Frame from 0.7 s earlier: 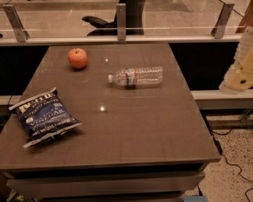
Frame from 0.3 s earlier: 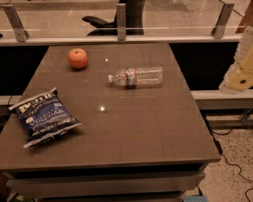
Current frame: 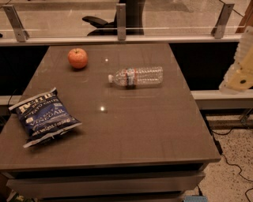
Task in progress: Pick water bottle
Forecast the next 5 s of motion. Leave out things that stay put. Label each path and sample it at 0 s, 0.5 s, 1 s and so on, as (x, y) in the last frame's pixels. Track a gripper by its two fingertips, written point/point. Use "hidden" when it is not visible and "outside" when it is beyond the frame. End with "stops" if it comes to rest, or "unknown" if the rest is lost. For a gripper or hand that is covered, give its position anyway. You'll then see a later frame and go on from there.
robot gripper: (228, 90)/(251, 12) (217, 84)/(244, 6) (206, 80)/(233, 2) (195, 79)/(217, 1) (186, 80)/(200, 6) (184, 82)/(191, 12) (183, 85)/(187, 21) (181, 88)/(184, 31) (176, 92)/(176, 41) (169, 94)/(168, 49) (166, 94)/(164, 50)

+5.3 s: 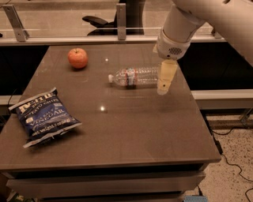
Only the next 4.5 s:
clear plastic water bottle: (137, 77) (137, 77) (137, 77) (137, 77) (137, 77) (136, 76) (137, 72) (138, 65) (138, 56) (138, 48)
robot gripper: (162, 93)/(158, 50) (153, 92)/(147, 52) (145, 93)/(139, 55) (138, 94)/(134, 60) (133, 91)/(132, 68) (132, 88)/(132, 70) (132, 82)/(133, 67) (133, 75)/(134, 60) (134, 67)/(134, 51) (133, 59)/(134, 43)

